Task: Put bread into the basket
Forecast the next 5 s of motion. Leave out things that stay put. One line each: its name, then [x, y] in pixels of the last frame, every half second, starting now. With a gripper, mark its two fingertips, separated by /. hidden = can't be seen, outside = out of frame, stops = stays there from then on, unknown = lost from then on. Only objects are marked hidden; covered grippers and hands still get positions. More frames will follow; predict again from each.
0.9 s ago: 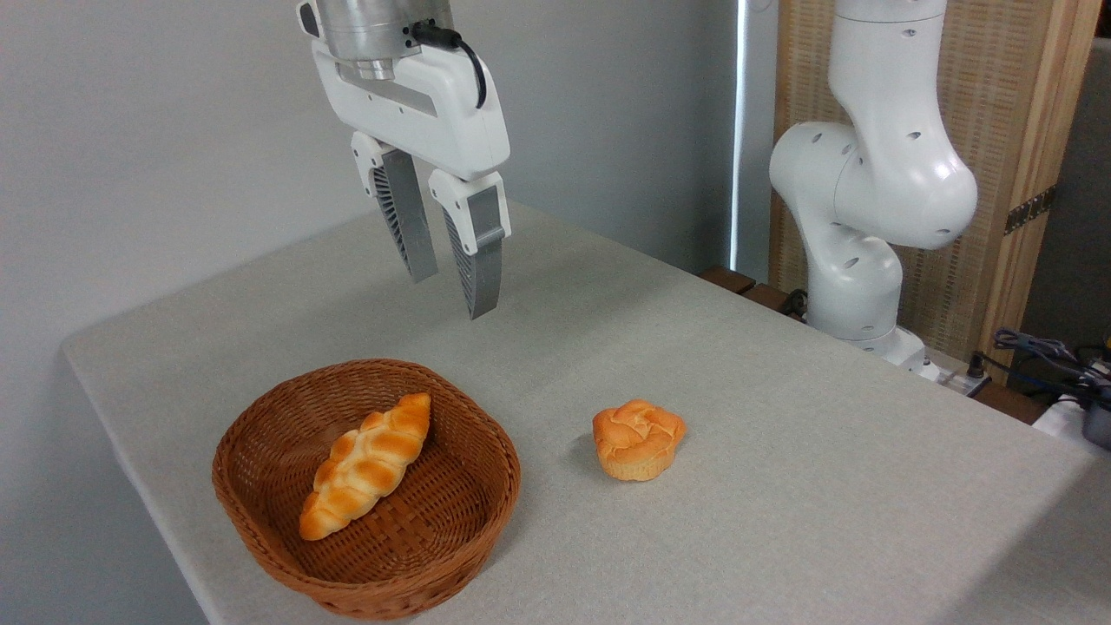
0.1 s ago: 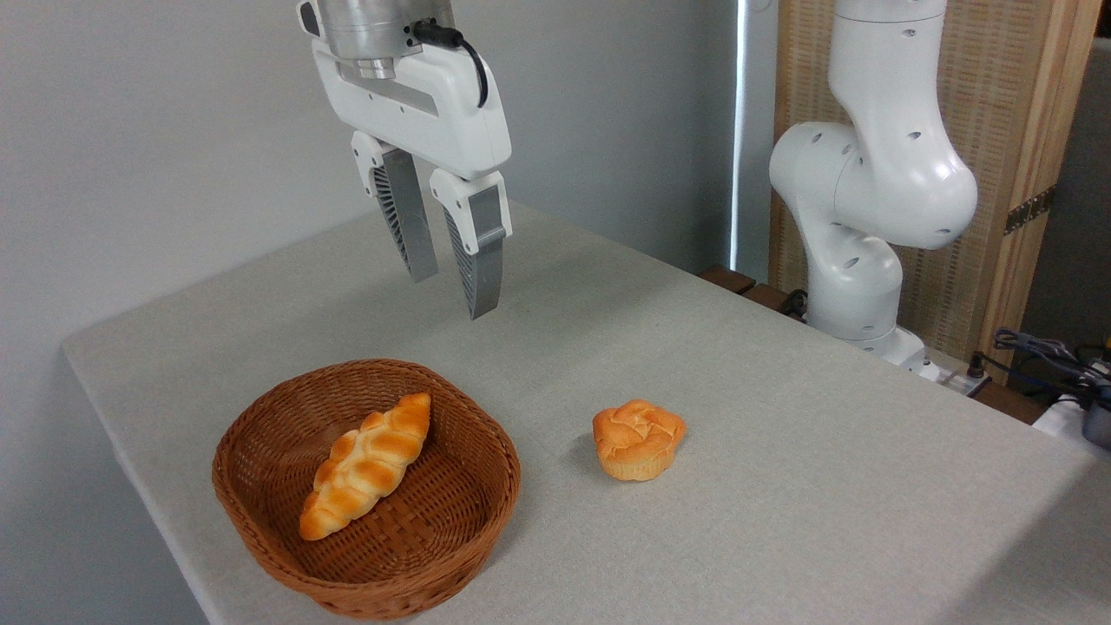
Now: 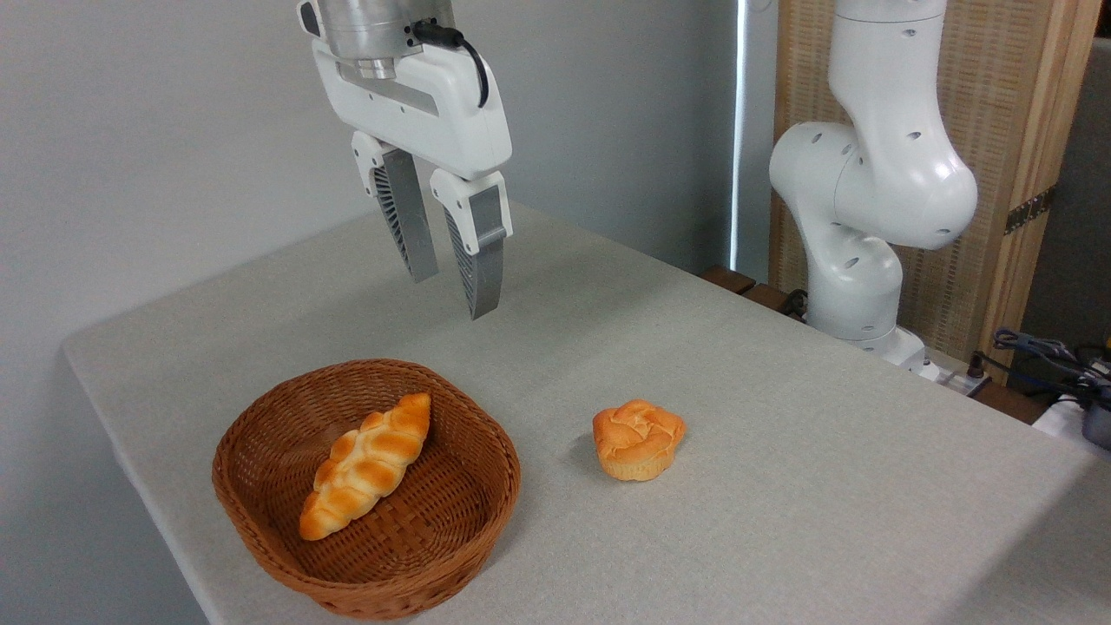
robot gripper: [425, 278]/[484, 314] [463, 278]/[526, 316] [511, 286]/[575, 327] [561, 313]/[625, 360] [610, 345]/[673, 392] [614, 361]/[673, 410] [612, 376]/[670, 424] [609, 389]/[667, 436] [611, 399]/[667, 447] [615, 408]/[665, 452] [623, 417]/[660, 444]

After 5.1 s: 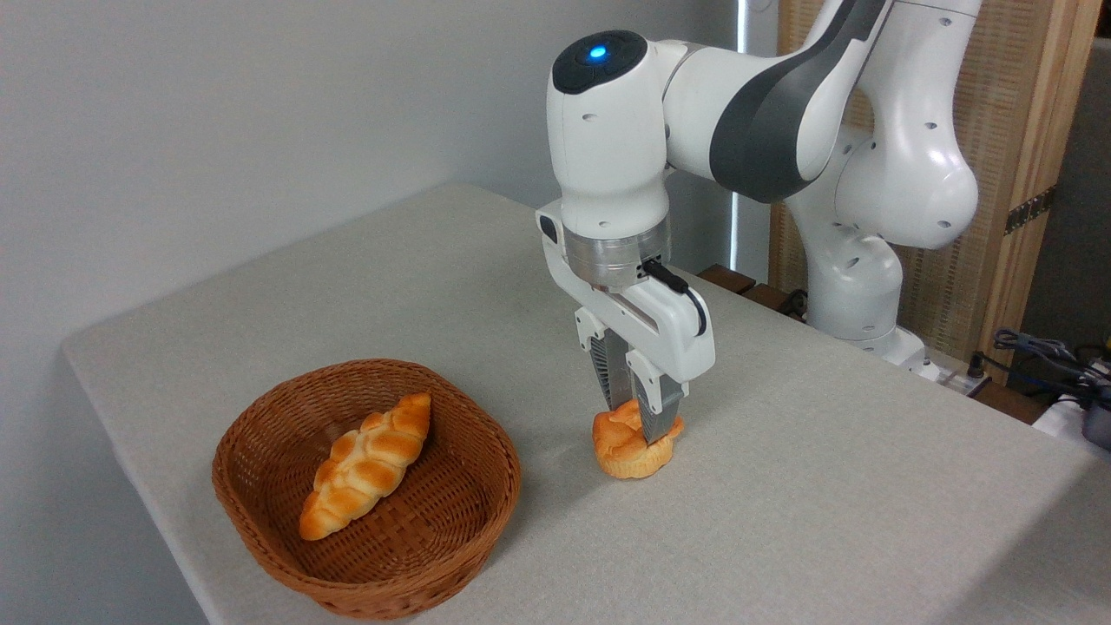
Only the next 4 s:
round knotted bread roll: [635, 437] [621, 417] [550, 359] [470, 365] [437, 388] [417, 399] [409, 432] [404, 470] [399, 509]
robot gripper: [625, 418]/[658, 441] [609, 394]/[642, 417] [538, 335]/[571, 358] [458, 340]/[490, 361] [425, 361]/[458, 381] [404, 372]/[439, 395] [401, 354]/[445, 383] [402, 330]/[456, 364] [403, 306]/[467, 345]

